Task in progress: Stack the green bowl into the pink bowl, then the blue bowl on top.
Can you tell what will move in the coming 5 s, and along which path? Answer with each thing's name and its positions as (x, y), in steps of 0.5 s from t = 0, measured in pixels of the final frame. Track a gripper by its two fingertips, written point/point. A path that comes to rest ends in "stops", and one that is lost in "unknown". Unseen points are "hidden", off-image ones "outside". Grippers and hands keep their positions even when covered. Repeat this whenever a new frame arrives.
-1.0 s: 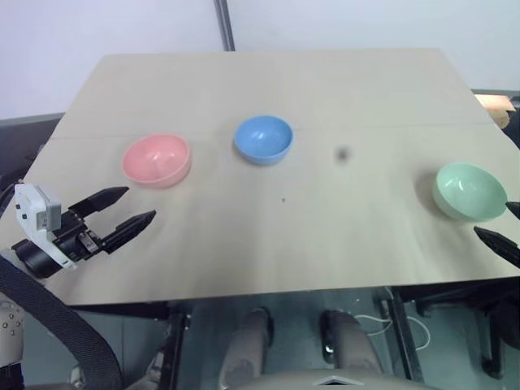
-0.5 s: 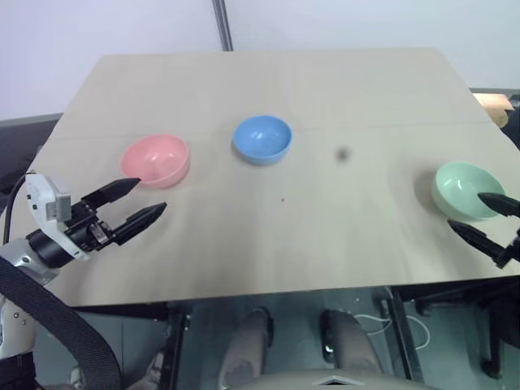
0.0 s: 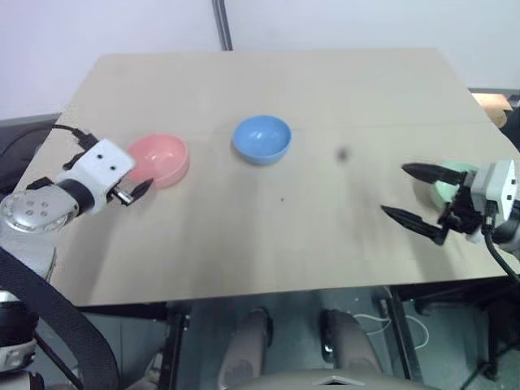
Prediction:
pink bowl: (156, 160) (150, 154) (236, 164) (276, 189) (274, 190) (275, 190) (277, 189) (279, 188) (273, 189) stops
green bowl: (469, 192) (469, 192) (469, 192) (469, 192) (469, 192) (427, 188) (357, 181) (287, 174) (277, 181) (273, 182) (274, 184)
left gripper: (130, 160)/(154, 179) (162, 165)/(169, 175) (238, 194)/(244, 202) (289, 198)/(281, 236) (245, 163)/(251, 209) (224, 157)/(237, 199) (205, 153)/(224, 187) (185, 149)/(210, 175) (212, 140)/(226, 168) (248, 129)/(246, 160) (249, 136)/(248, 148)
right gripper: (401, 167)/(380, 206) (353, 161)/(338, 204) (362, 170)/(345, 210) (375, 174)/(356, 212) (440, 182)/(410, 203) (412, 183)/(387, 203) (346, 182)/(331, 204) (280, 180)/(275, 206) (322, 163)/(304, 198) (375, 151)/(344, 183) (406, 165)/(374, 197)

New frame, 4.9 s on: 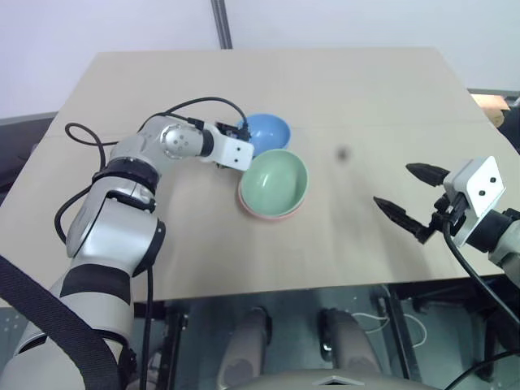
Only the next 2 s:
blue bowl: (262, 138) (249, 110) (271, 125) (266, 183) (265, 183)
left gripper: (251, 136)/(249, 149) (243, 136)/(245, 142) (253, 161)/(255, 168) (264, 158)/(255, 196) (228, 148)/(240, 191)
right gripper: (405, 166)/(374, 197) (408, 163)/(375, 193) (400, 158)/(370, 189) (396, 158)/(367, 189) (382, 167)/(360, 198)

